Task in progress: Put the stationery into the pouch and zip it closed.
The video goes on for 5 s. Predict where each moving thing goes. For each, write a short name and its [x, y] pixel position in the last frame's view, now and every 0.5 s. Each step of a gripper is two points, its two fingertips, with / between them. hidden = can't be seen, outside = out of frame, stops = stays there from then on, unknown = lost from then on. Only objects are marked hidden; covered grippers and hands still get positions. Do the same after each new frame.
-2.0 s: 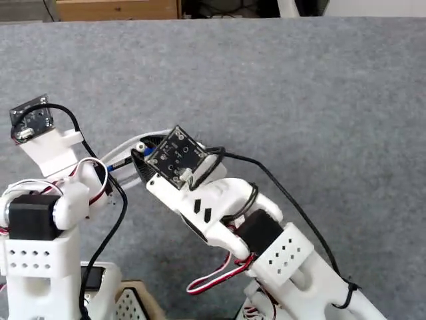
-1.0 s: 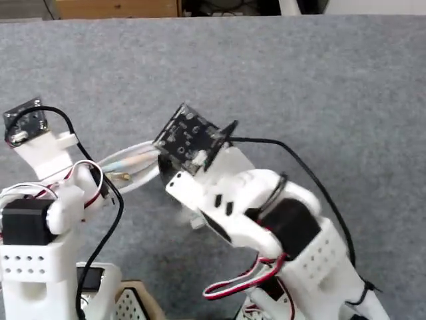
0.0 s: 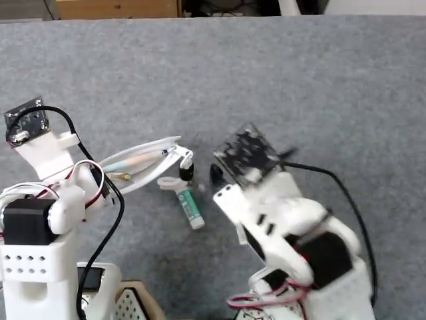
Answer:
translucent white zipper pouch: [138, 167] [136, 165] [133, 163] [125, 157] [121, 155] [124, 157] [134, 160] [149, 163] [164, 167] [178, 176] [180, 177]
blue and black pen: [138, 161] hidden hidden hidden hidden hidden hidden hidden [174, 162] hidden hidden
green and white glue stick: [188, 205] [188, 205] [188, 205] [188, 205] [189, 200] [193, 192] [198, 174] [204, 149] [210, 123] [195, 122] [172, 128]
left gripper: [128, 174]/[128, 177] [126, 172]/[126, 175] [123, 170]/[123, 173] [117, 165]/[117, 168] [114, 163]/[114, 166] [115, 164]/[115, 166] [124, 167]/[124, 169] [138, 171]/[138, 173] [152, 175]/[152, 178] [166, 179]/[166, 181] [168, 179]/[168, 182]
right gripper: [213, 165]/[240, 149] [195, 172]/[222, 158] [177, 180]/[205, 168] [173, 190]/[197, 180] [176, 189]/[197, 181] [180, 182]/[196, 173] [184, 162]/[201, 151] [189, 133]/[209, 120] [194, 105]/[218, 88] [178, 106]/[199, 89] [153, 114]/[172, 98]

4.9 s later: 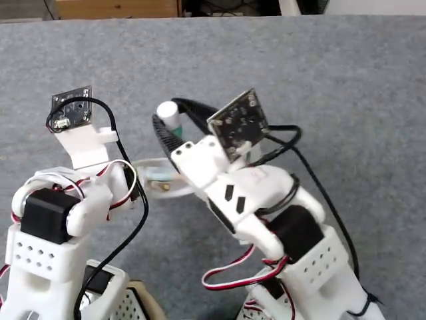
translucent white zipper pouch: [180, 177] [180, 175] [180, 175] [180, 175] [180, 176] [180, 173] [180, 173] [181, 168] [184, 174] [180, 165] [169, 149]
green and white glue stick: [172, 129] [169, 122] [182, 131] [186, 149] [181, 157] [178, 171] [176, 178] [176, 172] [179, 176] [173, 168] [163, 153]
left gripper: [168, 179]/[168, 182] [168, 179]/[168, 181] [168, 179]/[168, 181] [168, 179]/[168, 181] [169, 179]/[169, 182] [169, 179]/[169, 182] [168, 179]/[168, 181] [162, 166]/[162, 169] [170, 171]/[170, 174] [169, 160]/[169, 163] [157, 147]/[157, 149]
right gripper: [154, 115]/[173, 100] [150, 107]/[169, 90] [167, 111]/[188, 95] [175, 125]/[196, 111] [168, 142]/[187, 127] [175, 149]/[197, 127] [180, 150]/[209, 122] [197, 159]/[231, 126] [197, 164]/[228, 136] [207, 166]/[237, 140] [226, 186]/[256, 160]

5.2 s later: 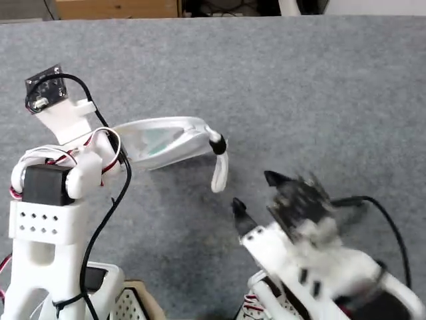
small eraser with barcode: [241, 225] [241, 225] [241, 225] [241, 225] [241, 225] [241, 224] [249, 215] [253, 185] [233, 147] [193, 99] [147, 90]
right gripper: [235, 199]/[265, 173] [229, 175]/[258, 161] [226, 194]/[255, 183] [229, 212]/[256, 202] [227, 214]/[253, 206] [228, 213]/[249, 207] [238, 202]/[254, 199] [241, 175]/[257, 171] [222, 142]/[236, 135] [180, 98]/[196, 86] [130, 86]/[145, 73]

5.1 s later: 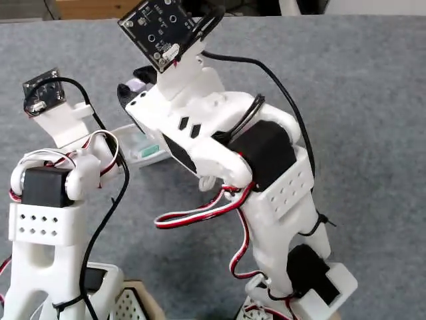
green and white glue stick: [153, 150] [153, 150] hidden hidden hidden hidden [152, 143] stops
small eraser with barcode: [138, 91] [144, 108] [144, 131] [143, 155] stops
right gripper: [120, 86]/[135, 72] [128, 103]/[143, 90] [132, 106]/[150, 90] [135, 109]/[156, 89] [152, 129]/[175, 109] [194, 143]/[219, 122] [228, 139]/[253, 123] [212, 144]/[235, 130] [206, 147]/[226, 132] [205, 149]/[221, 135] [207, 144]/[218, 135]

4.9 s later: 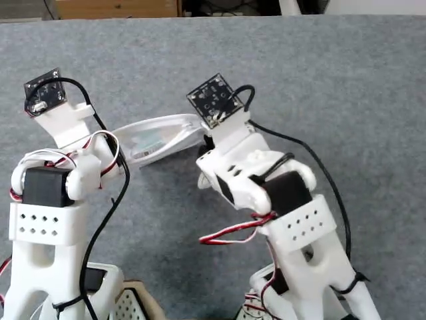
right gripper: [203, 146]/[216, 135] [215, 140]/[222, 133] [219, 129]/[227, 123] [219, 130]/[230, 121] [204, 160]/[222, 144] [203, 154]/[220, 142] [206, 147]/[218, 140] [223, 140]/[230, 133] [236, 133]/[244, 127] [250, 128]/[261, 118] [261, 123]/[273, 110]

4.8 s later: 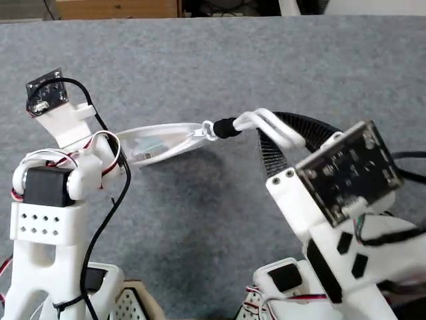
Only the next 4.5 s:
translucent white zipper pouch: [163, 143] [166, 143] [172, 144] [194, 146] [231, 140] [318, 160] [300, 182] [298, 177] [290, 175] [268, 167]
blue and black pen: hidden hidden hidden [202, 171] [208, 163] hidden hidden hidden hidden hidden
green and white glue stick: [153, 146] [156, 146] [162, 145] [190, 161] [230, 160] [338, 179] hidden hidden hidden [261, 172]
small eraser with barcode: [148, 155] [151, 154] [156, 154] [183, 164] [225, 164] [334, 183] hidden hidden hidden [255, 181]
left gripper: [150, 144]/[150, 147] [153, 142]/[153, 145] [160, 136]/[160, 140] [159, 113]/[161, 118] [157, 107]/[159, 112] [156, 109]/[159, 114] [159, 122]/[161, 126] [169, 137]/[171, 141] [174, 137]/[176, 142] [180, 141]/[181, 145]
right gripper: [259, 125]/[270, 113] [264, 112]/[278, 100] [271, 89]/[284, 78] [287, 66]/[300, 52] [342, 26]/[357, 14] [404, 21]/[413, 12] [333, 27]/[352, 17] [290, 2]/[308, 0] [273, 0]/[290, 0] [270, 0]/[286, 0]

